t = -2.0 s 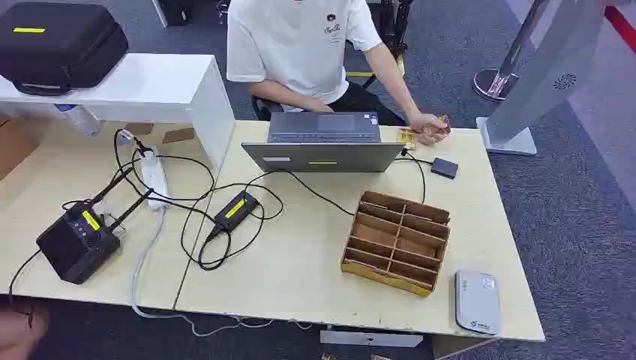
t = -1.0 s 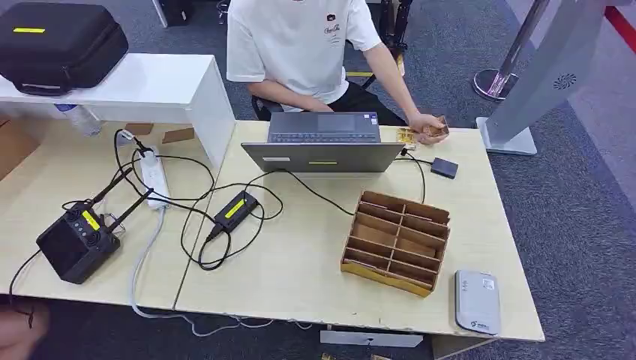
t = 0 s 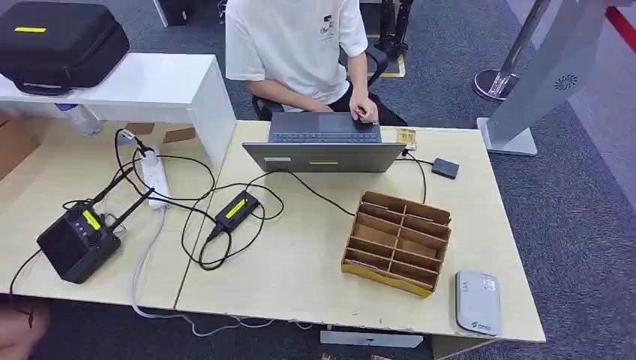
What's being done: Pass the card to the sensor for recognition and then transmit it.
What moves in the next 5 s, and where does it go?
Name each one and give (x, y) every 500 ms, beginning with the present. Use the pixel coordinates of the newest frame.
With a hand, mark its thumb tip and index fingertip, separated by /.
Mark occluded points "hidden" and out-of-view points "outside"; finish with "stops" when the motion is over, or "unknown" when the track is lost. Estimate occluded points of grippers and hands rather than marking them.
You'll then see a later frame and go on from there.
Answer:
yellow card: (362, 112) (365, 112) (398, 105) (453, 95) (490, 110) (516, 142) (508, 153) (499, 143) (497, 149) (495, 191) (488, 256)
robot hand: outside outside outside outside outside (528, 169)/(545, 89) (502, 162)/(513, 105) (497, 147)/(498, 132) (500, 153)/(502, 141) (497, 192)/(498, 184) (489, 258)/(490, 249)
human hand on the right: (355, 117)/(363, 117) (358, 116)/(366, 116) (392, 107)/(402, 106) (448, 94)/(460, 91) (483, 105)/(489, 105) (505, 134)/(500, 138) (498, 146)/(489, 150) (490, 139)/(482, 145) (473, 137)/(468, 144) (433, 140)/(438, 138) (433, 141)/(438, 139)

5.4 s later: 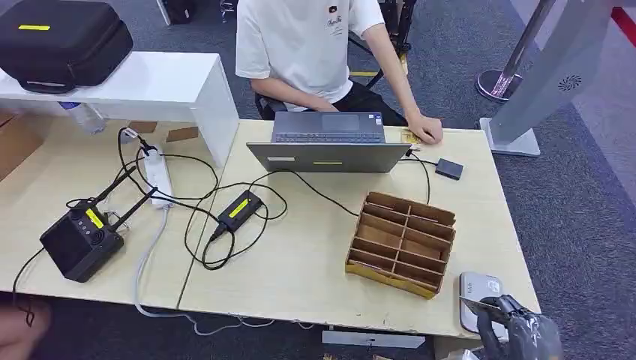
yellow card: (483, 307) (533, 300) (525, 312) (523, 320) hidden (627, 54) (563, 68) (487, 99) (445, 124) (424, 131) (407, 137)
robot hand: (483, 311)/(483, 300) (532, 302)/(531, 293) (524, 314)/(525, 304) (521, 321)/(522, 312) outside (632, 60)/(634, 48) (568, 71)/(569, 60) (511, 96)/(517, 57) (477, 153)/(494, 86) (431, 248)/(456, 186) (384, 324)/(413, 265)
human hand on the right: (432, 141)/(437, 139) (432, 141)/(437, 139) (432, 141)/(437, 139) (432, 141)/(437, 139) (439, 138)/(444, 136) (482, 92)/(503, 91) (500, 79)/(527, 73) (476, 103)/(491, 97) (445, 121)/(455, 121) (419, 132)/(433, 137) (398, 140)/(416, 150)

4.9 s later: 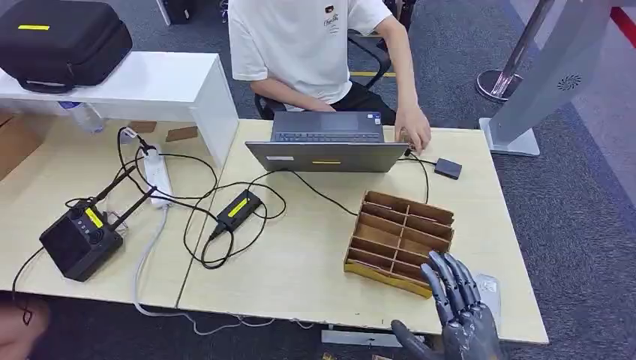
robot hand: (395, 324)/(425, 266) (341, 325)/(363, 264) (339, 300)/(351, 244) (340, 287)/(345, 233) (348, 285)/(352, 232) (355, 277)/(358, 241) (364, 269)/(365, 253) (373, 265)/(372, 257) (370, 266)/(373, 247) (359, 274)/(374, 231) (352, 285)/(373, 230)
human hand on the right: (397, 140)/(416, 150) (399, 140)/(413, 150) (398, 139)/(411, 148) (418, 140)/(427, 144) (434, 139)/(439, 141) stops

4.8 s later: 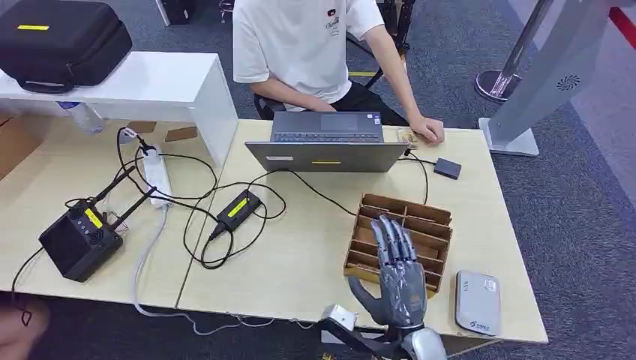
tan card: (368, 269) (368, 269) (368, 269) (368, 269) (368, 269) (368, 269) (368, 269) (363, 268) (364, 256) (363, 255) (366, 250)
wooden compartment organizer: (399, 246) (399, 246) (399, 246) (399, 246) (399, 246) (399, 246) (399, 246) (393, 246) (393, 258) stops
robot hand: (352, 278)/(375, 222) (358, 289)/(376, 234) (371, 289)/(386, 236) (384, 277)/(404, 226) (382, 278)/(401, 227) (371, 282)/(390, 231) (361, 286)/(378, 235) (363, 271)/(368, 252) (364, 263)/(367, 253) (363, 262)/(367, 251) (366, 256)/(370, 244)

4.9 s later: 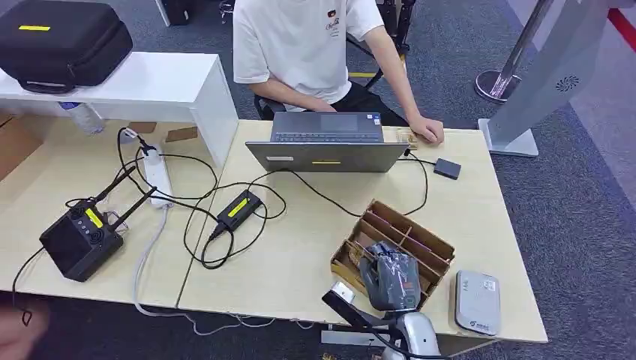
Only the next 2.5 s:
tan card: (364, 254) (373, 235) (375, 226) (396, 151) (399, 104) (402, 103)
wooden compartment organizer: (393, 260) (406, 252) stops
robot hand: (364, 261)/(369, 249) (375, 240)/(377, 228) (378, 234)/(379, 222) (407, 162)/(409, 149) (409, 110)/(409, 96) (403, 126)/(409, 79)
human hand on the right: (435, 138)/(440, 140) (435, 138)/(440, 140) (435, 138)/(440, 140) (454, 131)/(461, 132) (400, 100)/(396, 109) (404, 99)/(400, 107)

